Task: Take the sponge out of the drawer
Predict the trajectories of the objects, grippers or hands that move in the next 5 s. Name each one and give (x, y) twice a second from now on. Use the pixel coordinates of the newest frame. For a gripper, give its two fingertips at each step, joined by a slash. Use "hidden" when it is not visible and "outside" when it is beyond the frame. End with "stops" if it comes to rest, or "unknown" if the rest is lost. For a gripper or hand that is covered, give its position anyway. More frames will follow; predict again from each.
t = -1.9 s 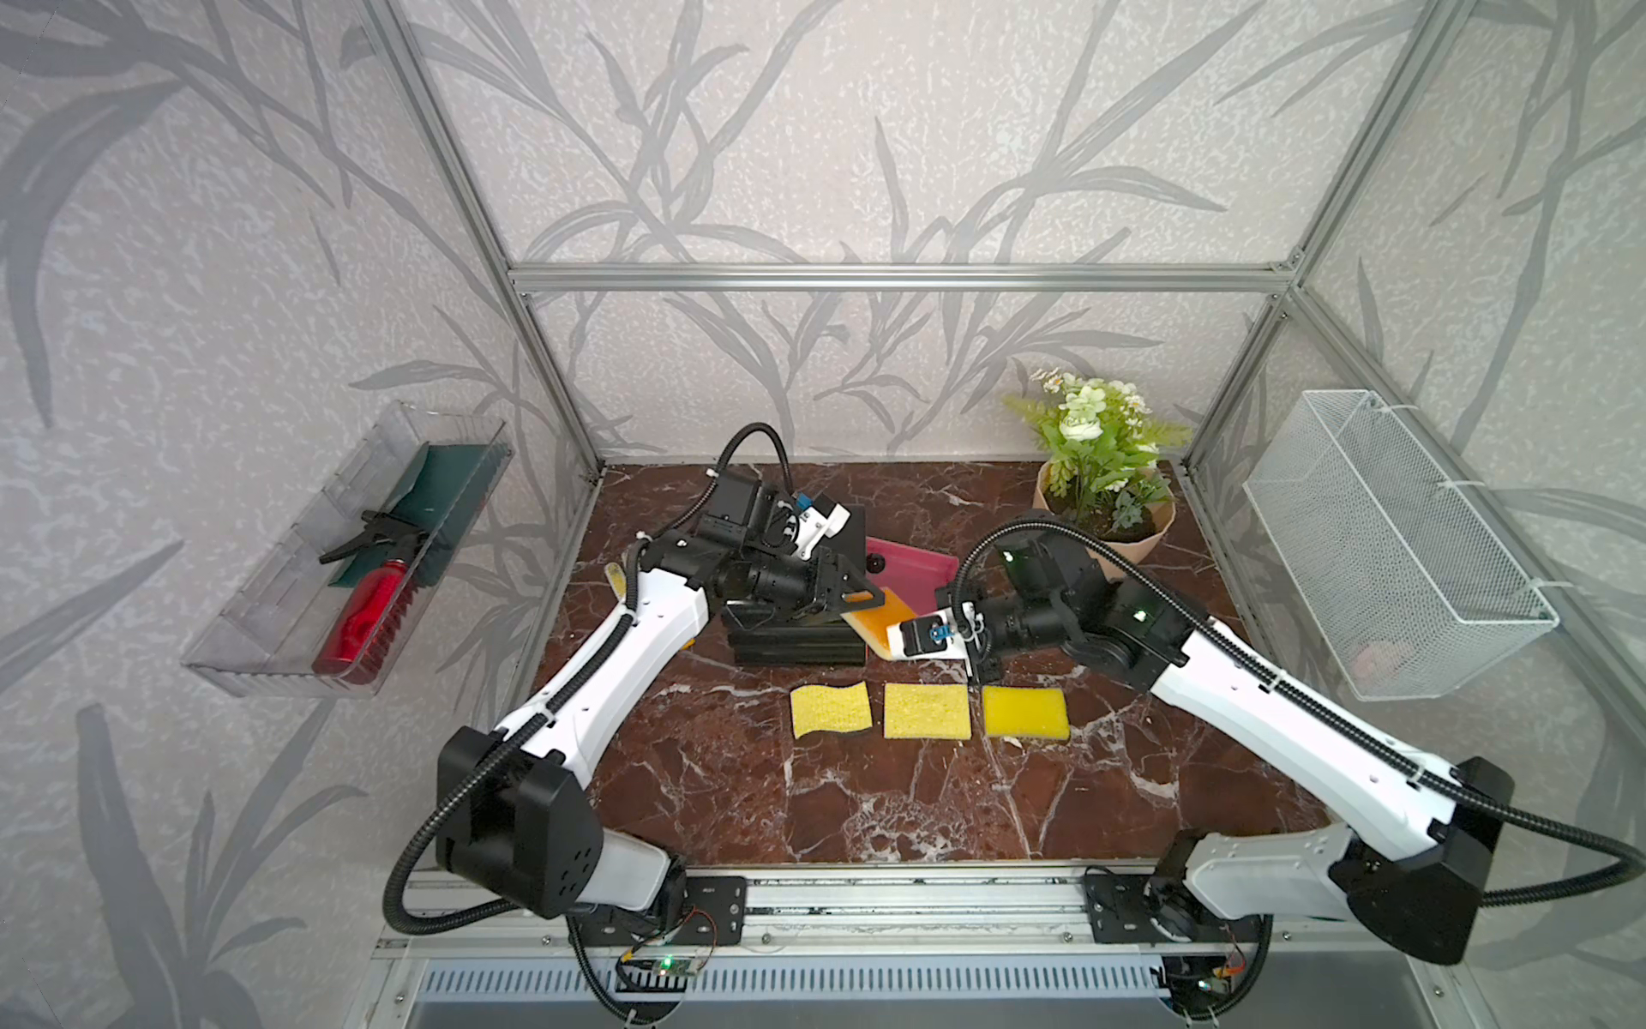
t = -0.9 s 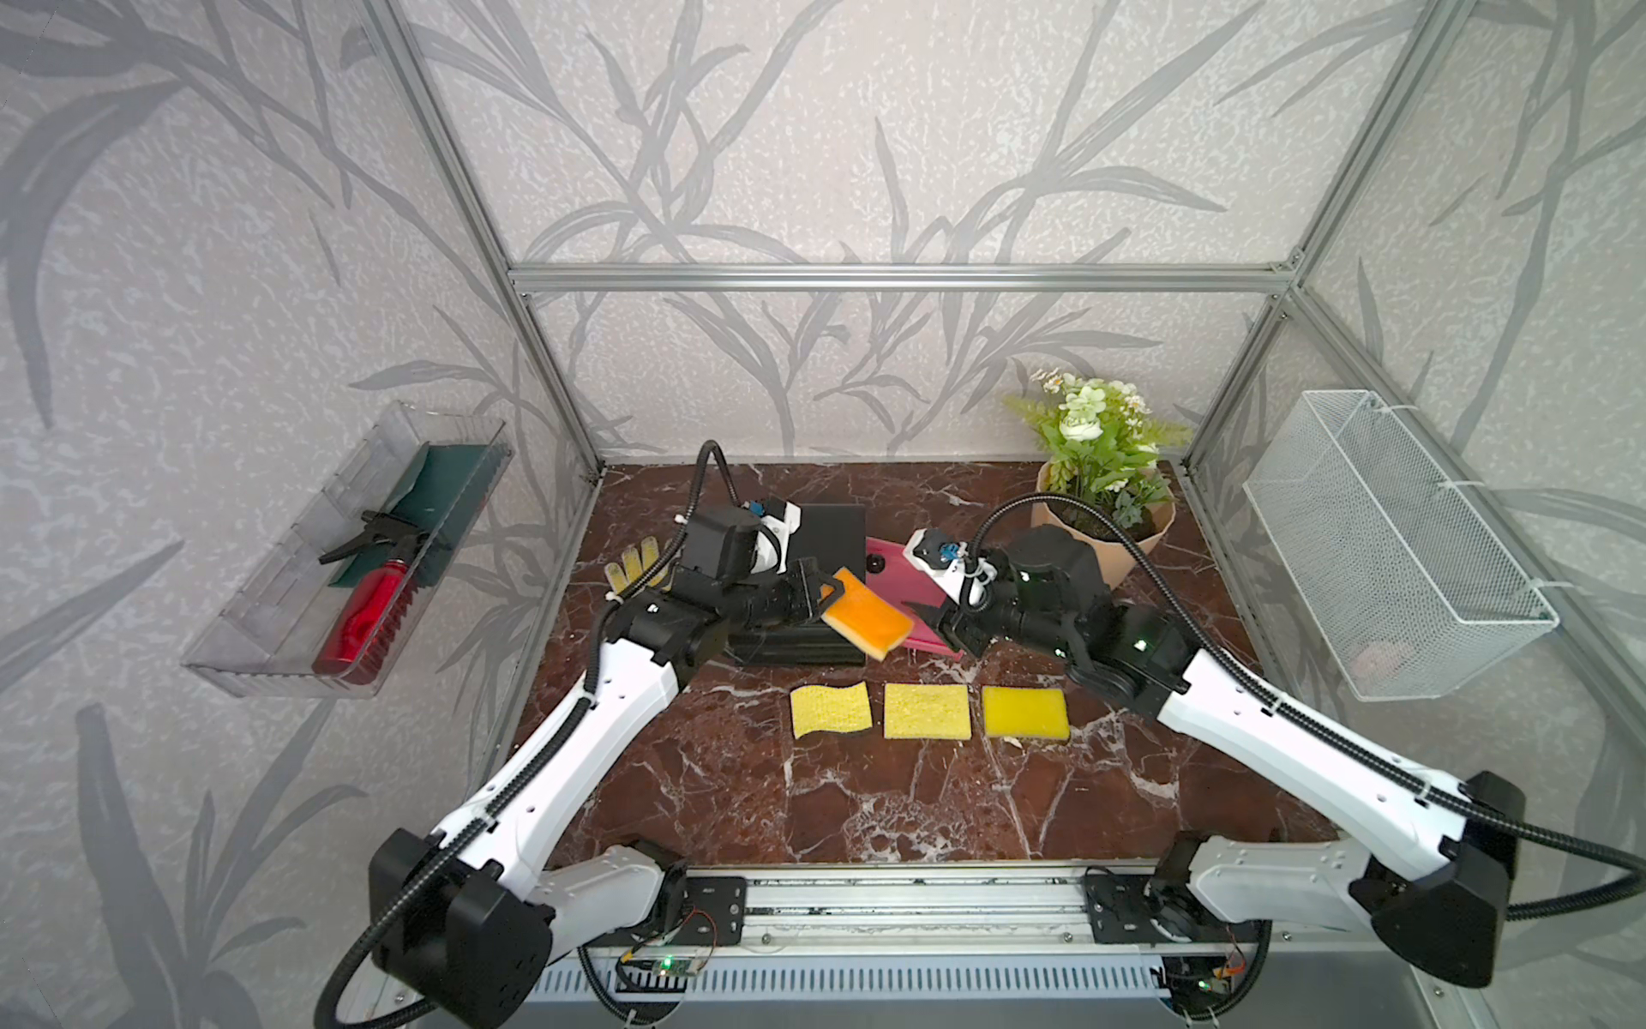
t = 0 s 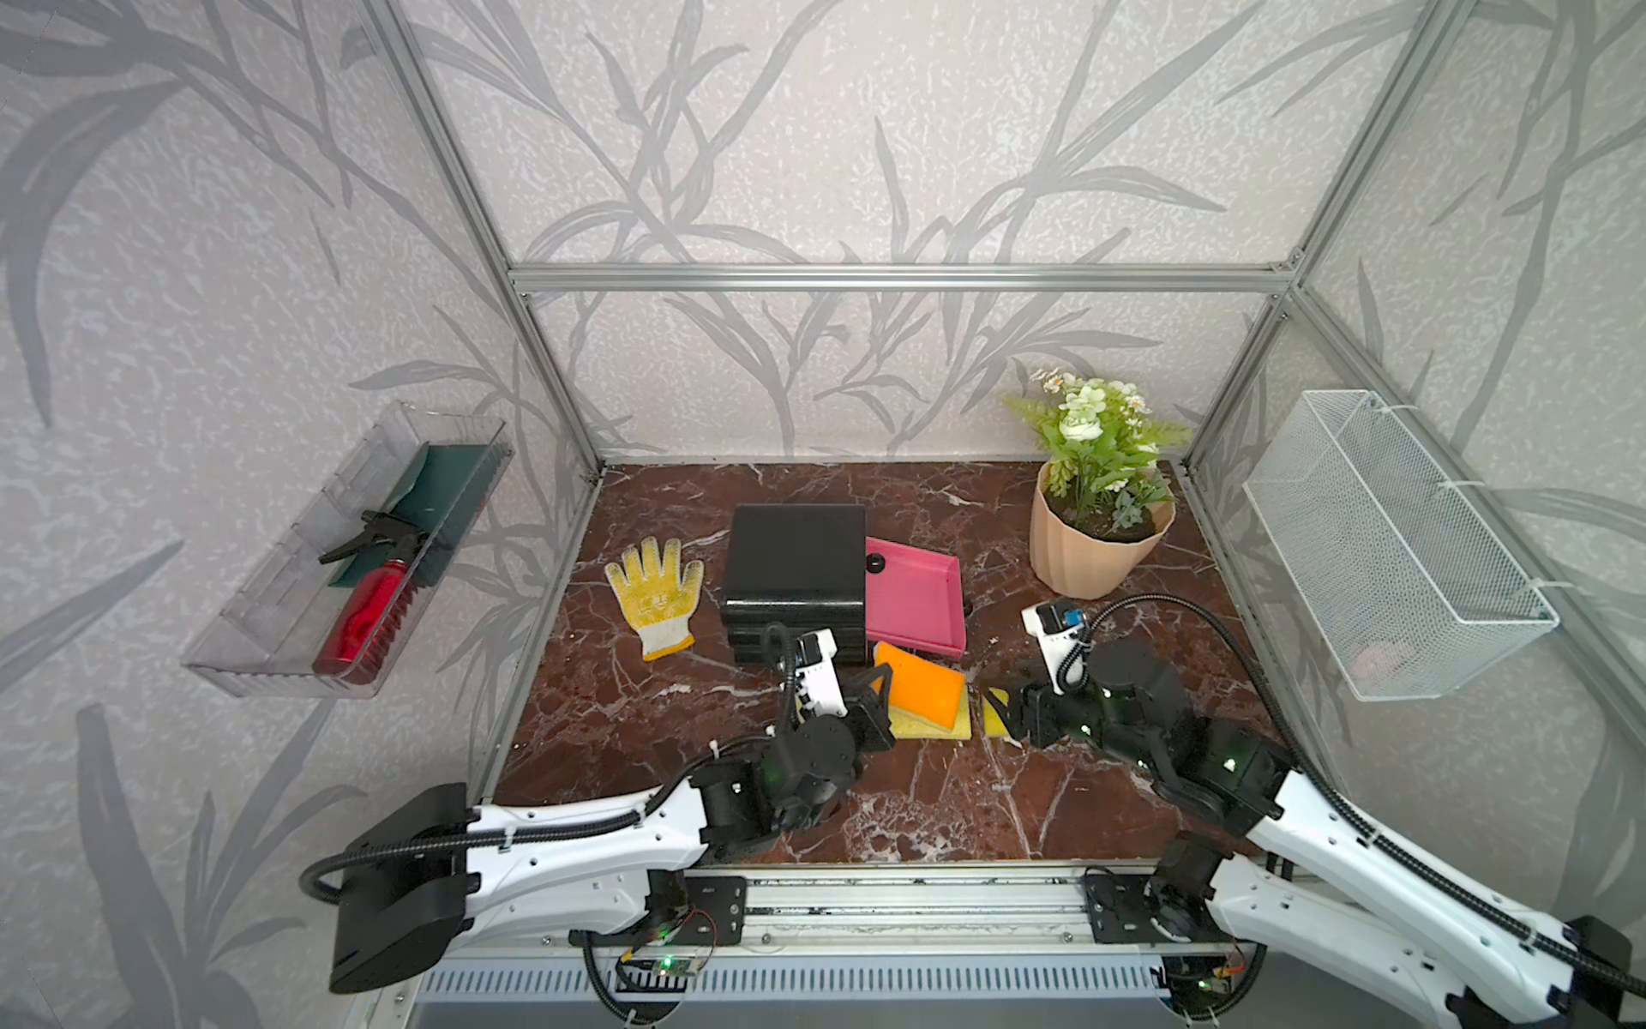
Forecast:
orange sponge: (921, 684) (943, 682) (954, 685) (960, 687) (966, 687) (962, 688) (970, 700) (993, 725) (1020, 755) (1044, 787) (1041, 785)
robot's left gripper: (885, 669)/(887, 668) (909, 671)/(911, 671) (924, 670)/(927, 670) (922, 670)/(934, 670) (883, 651)/(931, 648) (902, 690)/(944, 696) (928, 692)/(940, 695) (954, 710)/(956, 710) (991, 765)/(994, 765) (1016, 790)/(1018, 790) (991, 790)/(1018, 783)
robot's right gripper: (981, 683)/(1017, 666) (979, 729)/(1007, 720) (977, 706)/(993, 704) (988, 700)/(989, 699) (995, 695)/(997, 694) (997, 695)/(998, 694) (997, 695)/(999, 694) (999, 684)/(1029, 676) (1052, 658)/(1094, 653) (1065, 681)/(1108, 675) (1067, 681)/(1110, 676)

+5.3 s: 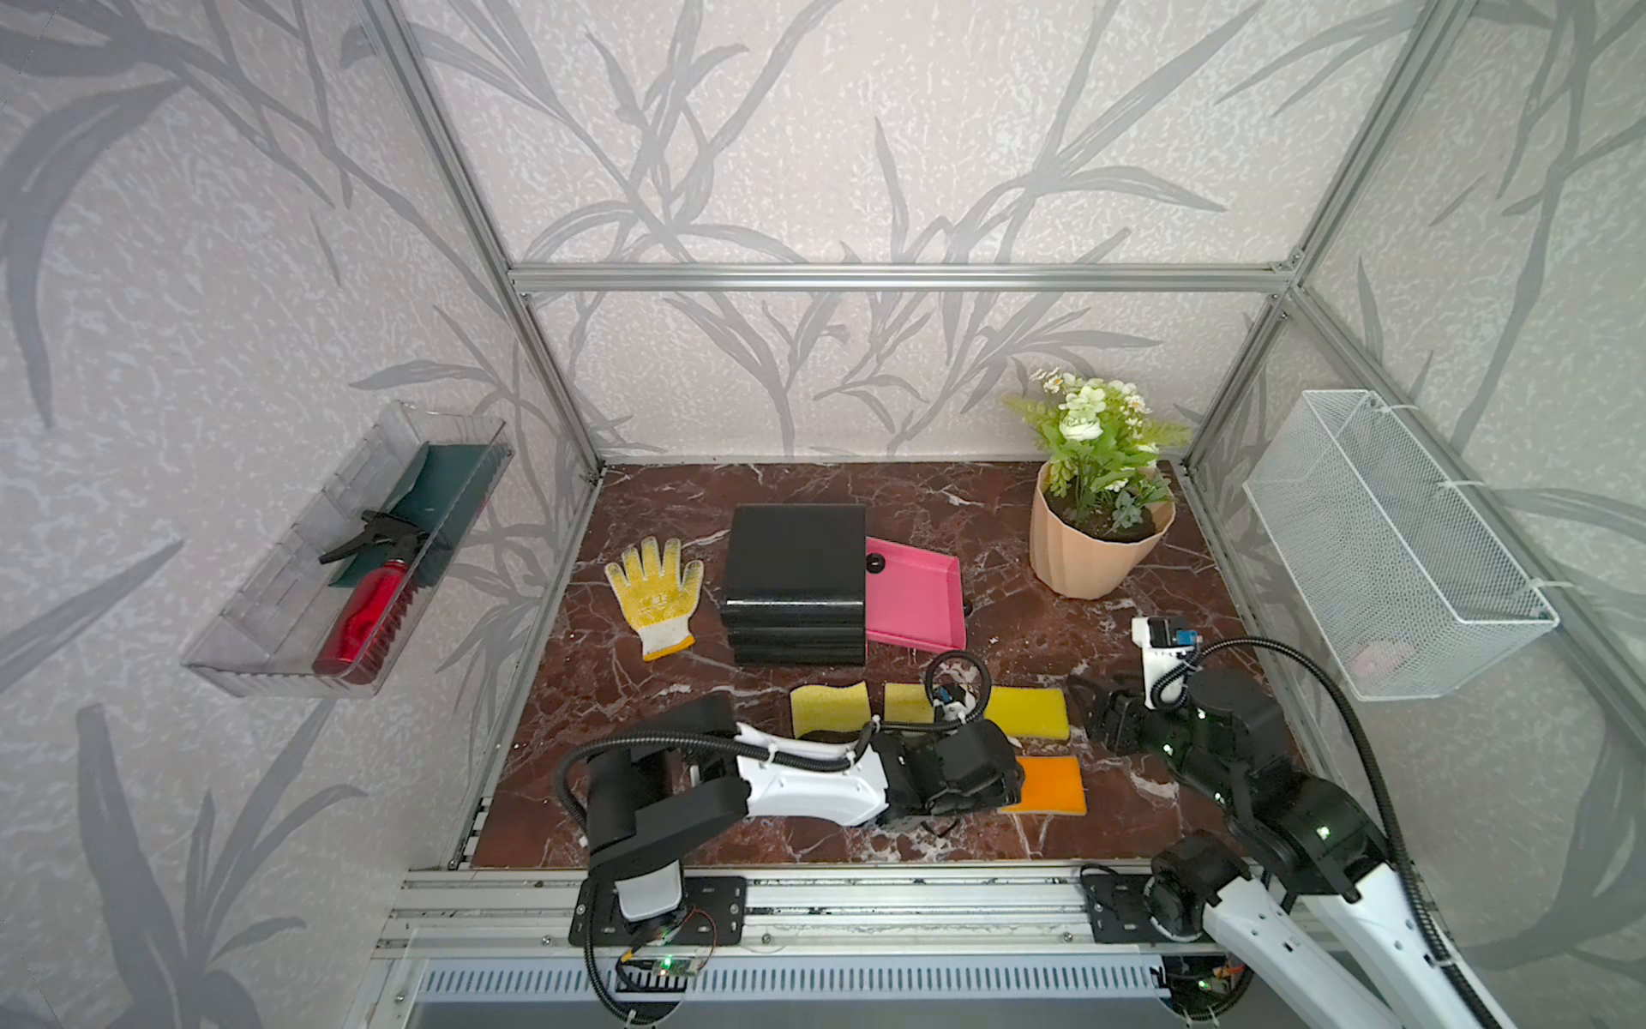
black drawer cabinet: (795, 581) (795, 581) (795, 581) (795, 581) (795, 581) (791, 581) (770, 581) (756, 581) (761, 582) (774, 584) (785, 584)
pink drawer: (913, 597) (913, 597) (913, 597) (913, 597) (913, 597) (909, 597) (886, 601) (869, 605) (876, 602) (892, 597) (902, 595)
robot's left gripper: (981, 781)/(1021, 772) (962, 658)/(1027, 668) (766, 542)/(833, 529) (727, 537)/(779, 510) (732, 537)/(777, 509) (745, 535)/(786, 506) (751, 535)/(789, 505) (694, 535)/(751, 510) (683, 562)/(740, 537) (712, 571)/(760, 544) (726, 567)/(771, 543)
robot's right gripper: (1068, 680)/(1111, 676) (1033, 657)/(1093, 655) (999, 622)/(1057, 627) (972, 600)/(1030, 607) (975, 617)/(1034, 620) (962, 626)/(1019, 627) (924, 621)/(978, 618) (923, 604)/(977, 601) (908, 636)/(956, 632) (906, 638)/(938, 639) (934, 632)/(952, 633)

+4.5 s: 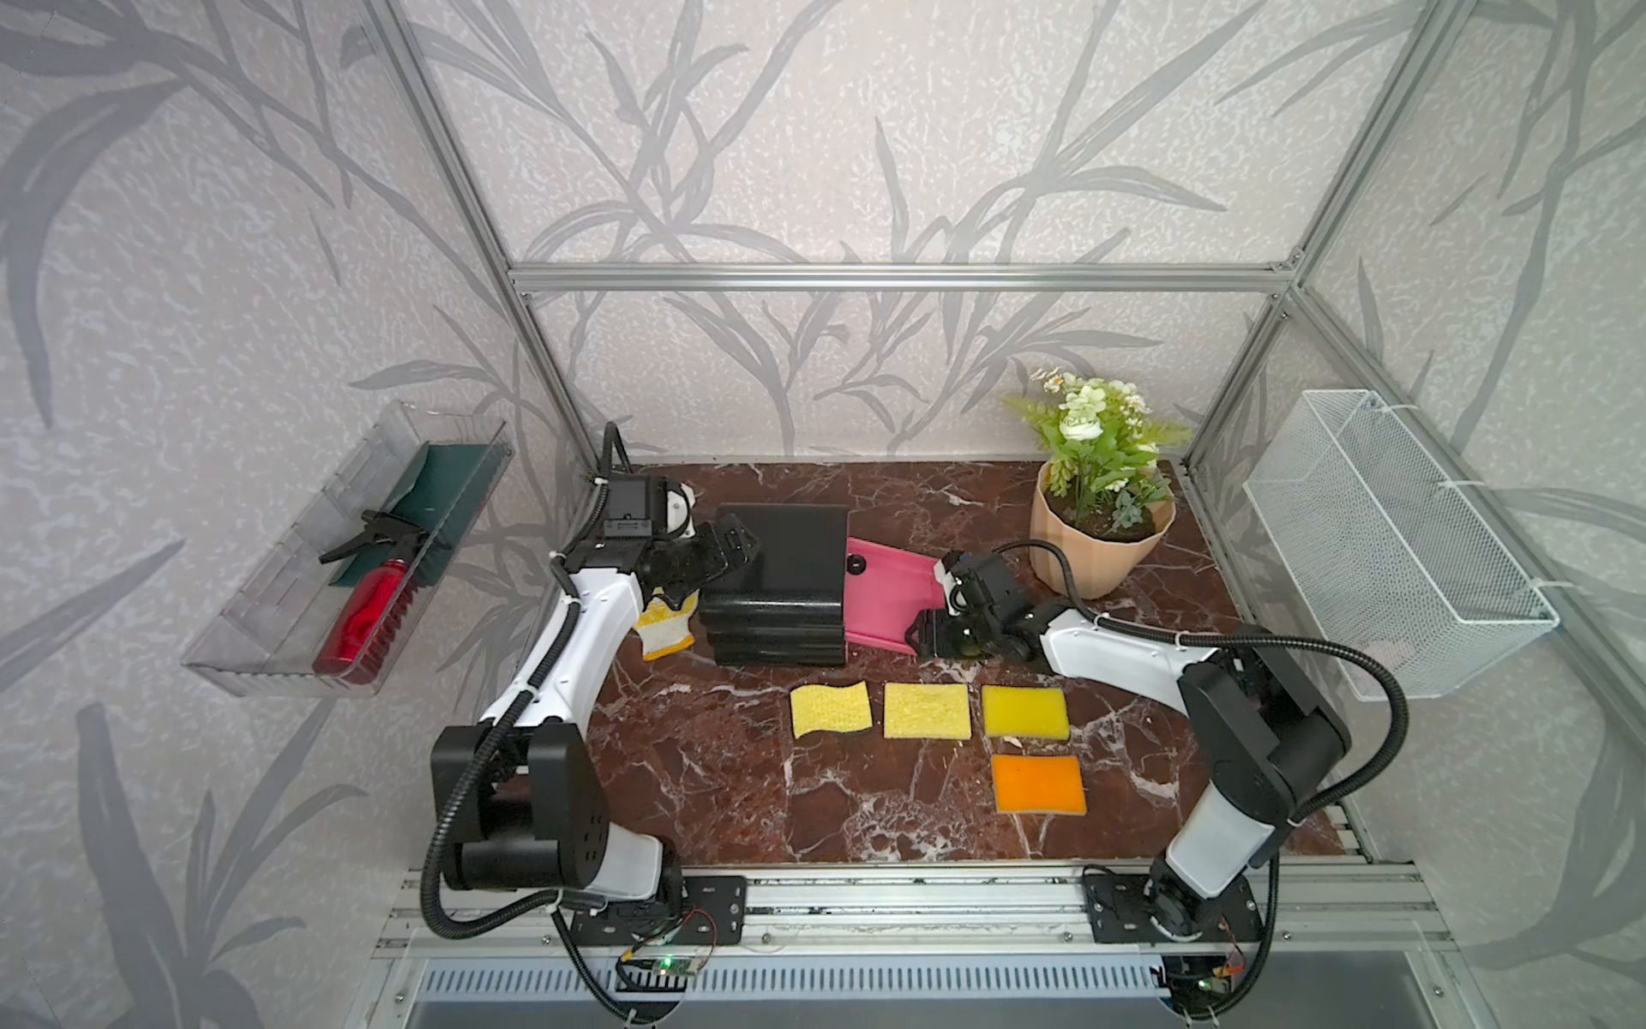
black drawer cabinet: (774, 584) (785, 584) (796, 586) (806, 592) stops
robot's left gripper: (712, 571)/(760, 544) (726, 567)/(771, 543) (730, 568)/(775, 545) (738, 569)/(781, 547) (747, 572)/(790, 550) (748, 572)/(791, 551) (748, 573)/(792, 551) (748, 573)/(792, 551) (745, 573)/(791, 553) (744, 527)/(796, 517) (787, 557)/(832, 546)
robot's right gripper: (906, 638)/(938, 639) (934, 632)/(952, 633) (953, 623)/(956, 623) (961, 608)/(964, 608) (943, 612)/(946, 612) (917, 585)/(953, 581) (940, 608)/(991, 600) (901, 628)/(947, 617) (891, 625)/(936, 612) (933, 615)/(970, 613) (902, 628)/(918, 636)

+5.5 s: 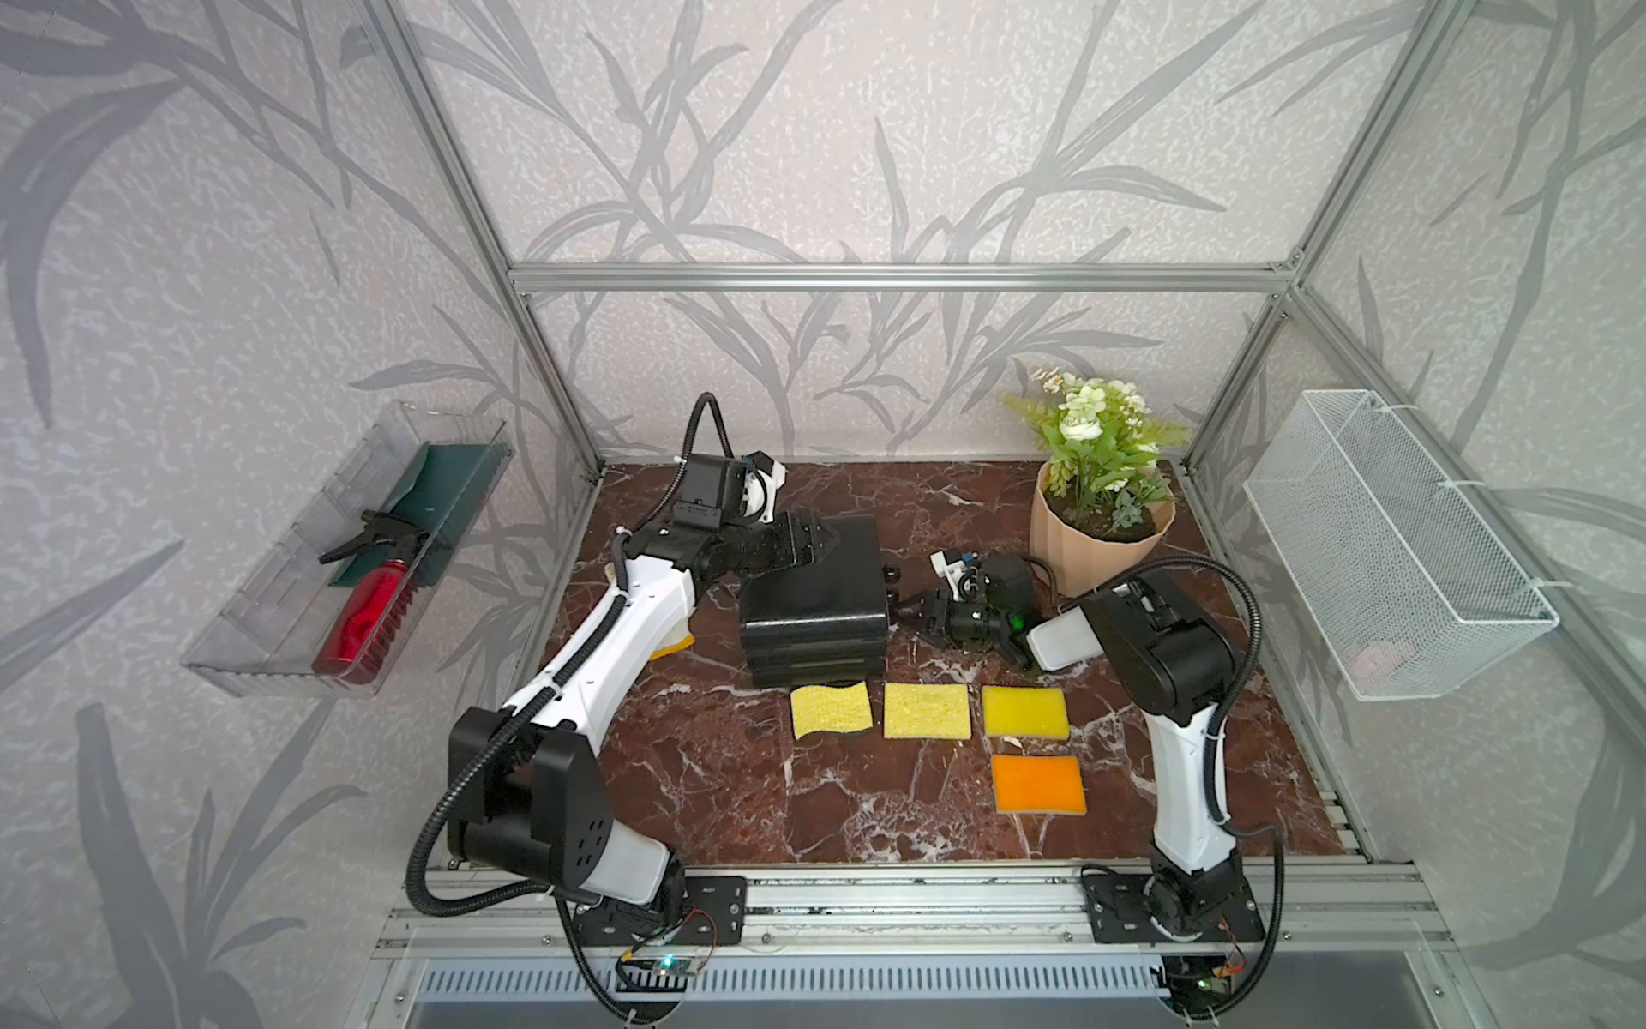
pink drawer: hidden hidden hidden (854, 620) (893, 617) (905, 617) stops
yellow sponge: hidden hidden hidden (862, 628) (901, 623) (913, 623) (913, 623) (918, 622) stops
robot's right gripper: (888, 612)/(898, 622) (880, 613)/(886, 619) (865, 617)/(872, 623) (903, 608)/(911, 614) (952, 604)/(961, 610) (976, 610)/(984, 614) (943, 585)/(972, 581) (954, 619)/(986, 610) (969, 623)/(1002, 614) (932, 608)/(964, 597) (904, 631)/(930, 619)

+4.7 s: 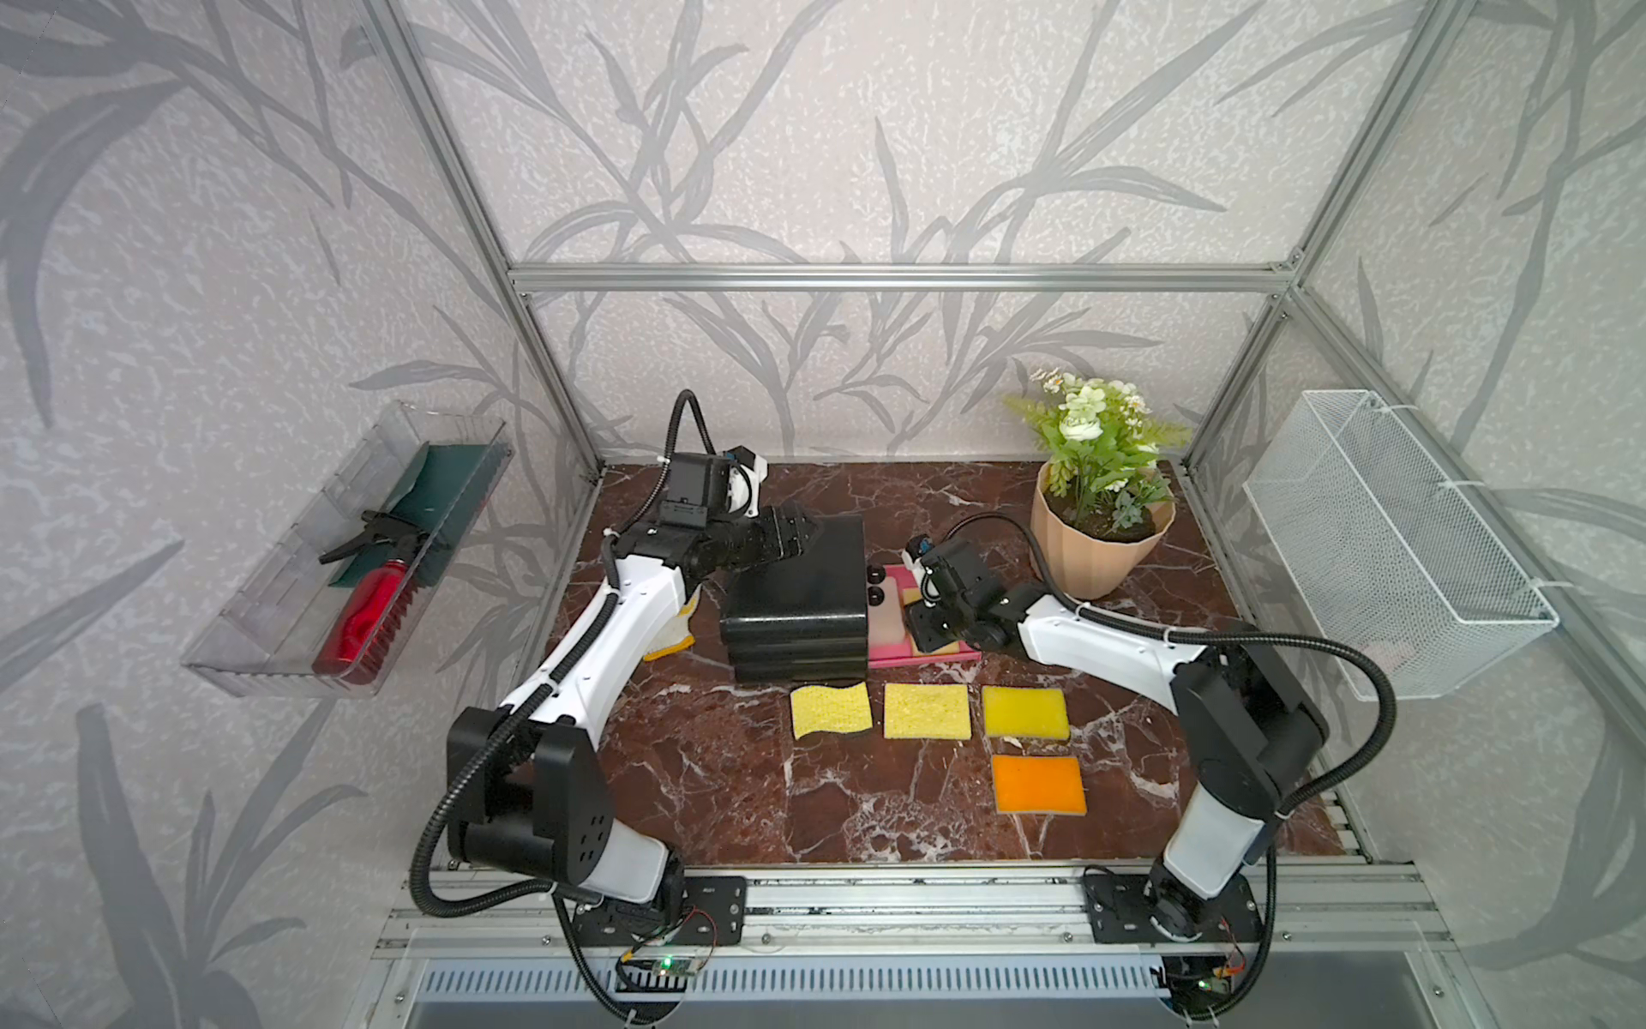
yellow sponge: (931, 620) (929, 617) (929, 615) (929, 612) (923, 597) (916, 567) (894, 583) (891, 589) (896, 590) (906, 618) (924, 709)
robot's left gripper: (775, 540)/(819, 528) (774, 542)/(818, 529) (774, 542)/(818, 529) (774, 542)/(818, 529) (771, 549)/(816, 535) (794, 525)/(839, 516) (851, 560)/(884, 558) (874, 574)/(882, 574) (876, 576)/(878, 576) (868, 598)/(870, 598) (888, 700)/(890, 700)
robot's right gripper: (907, 621)/(933, 609) (905, 638)/(931, 625) (910, 628)/(922, 623) (913, 625)/(915, 624) (925, 605)/(926, 604) (928, 591)/(930, 590) (912, 618)/(913, 616) (909, 622)/(910, 619) (909, 616)/(922, 594) (963, 615)/(1002, 586) (989, 661)/(1027, 642)

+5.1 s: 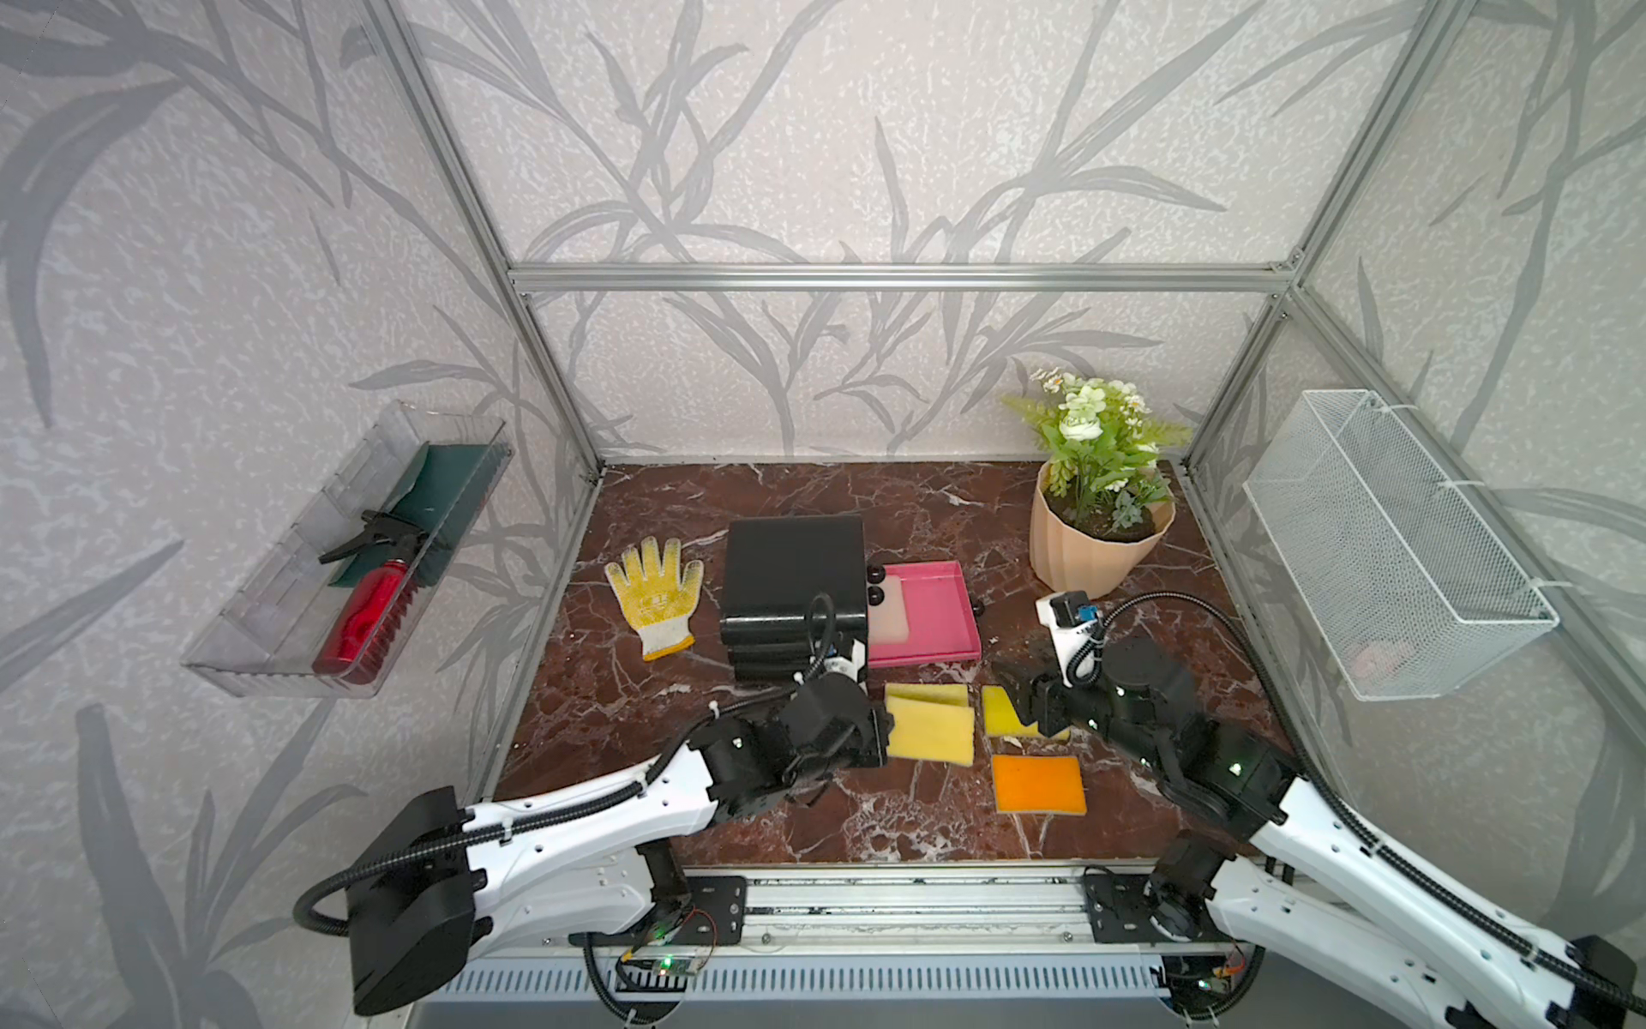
yellow sponge: (929, 731) (932, 749) (935, 767) (936, 779) stops
robot's left gripper: (888, 720)/(890, 720) (889, 745)/(892, 745) (896, 763)/(898, 763) (894, 775)/(902, 773) (880, 773)/(909, 764) (868, 693)/(927, 690) (798, 579)/(868, 579) (761, 544)/(824, 536) (739, 552)/(795, 539) stops
robot's right gripper: (994, 666)/(1031, 647) (1014, 687)/(1051, 670) (1016, 693)/(1053, 676) (1020, 697)/(1057, 680) (1017, 697)/(1056, 681) (984, 667)/(1031, 648) (958, 614)/(1018, 594) (931, 584)/(989, 565) (905, 583)/(959, 568) (886, 597)/(931, 586) (887, 611)/(924, 604)

